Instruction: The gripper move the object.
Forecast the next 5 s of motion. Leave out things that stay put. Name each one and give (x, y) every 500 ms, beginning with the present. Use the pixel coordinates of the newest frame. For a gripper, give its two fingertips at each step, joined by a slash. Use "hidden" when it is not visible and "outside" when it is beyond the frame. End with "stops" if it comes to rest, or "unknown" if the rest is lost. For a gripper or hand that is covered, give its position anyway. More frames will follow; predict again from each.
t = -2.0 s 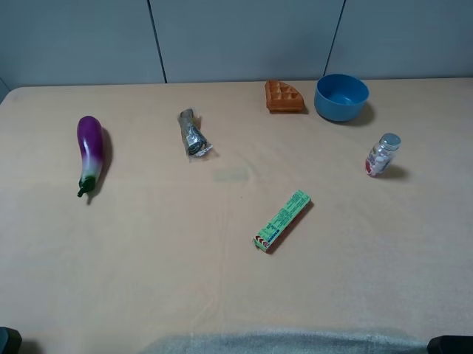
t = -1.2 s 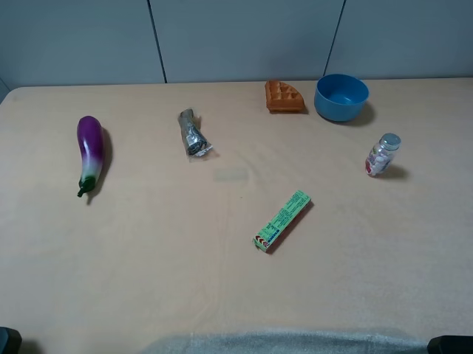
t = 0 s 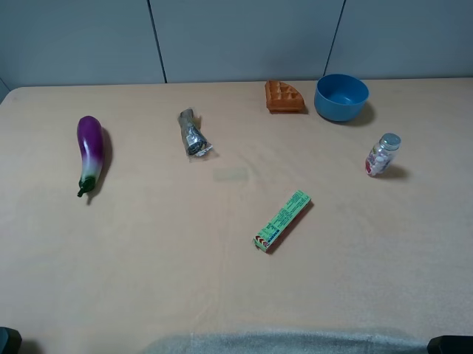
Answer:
black robot gripper: outside outside outside (0, 156)/(3, 150) (0, 148)/(39, 143) (8, 141)/(71, 138) (32, 141)/(92, 137) (59, 156)/(113, 150) (73, 164)/(119, 158) (82, 163)/(110, 159) (82, 161)/(106, 158)

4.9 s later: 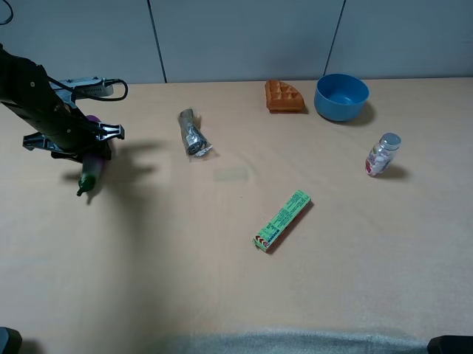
purple toy eggplant: (92, 153) (89, 146) (81, 139) (77, 135) (94, 140) (122, 150) (150, 161) (176, 175) (190, 183) (210, 194) (224, 201)
black robot gripper: (83, 162)/(107, 159) (79, 157)/(104, 153) (70, 150)/(97, 146) (65, 144)/(95, 141) (82, 147)/(112, 146) (110, 156)/(140, 158) (138, 166)/(168, 171) (163, 179)/(192, 189) (179, 187)/(205, 203) (199, 199)/(221, 217) (214, 204)/(234, 223)

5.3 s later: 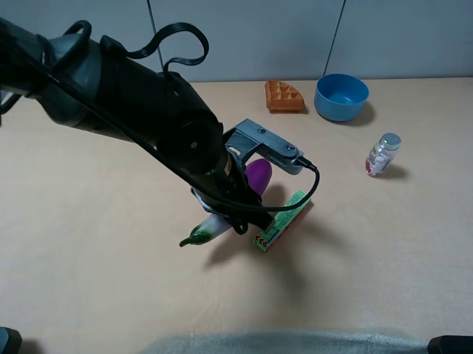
purple toy eggplant: (231, 204) (233, 211) (232, 214) (226, 210) stops
black robot gripper: (222, 206)/(241, 225) (221, 207)/(244, 229) (218, 206)/(247, 232) (214, 201)/(249, 233) (207, 192)/(243, 224) (191, 175)/(229, 210) (150, 149)/(192, 195) (49, 110)/(107, 167) (7, 82)/(33, 140) outside outside

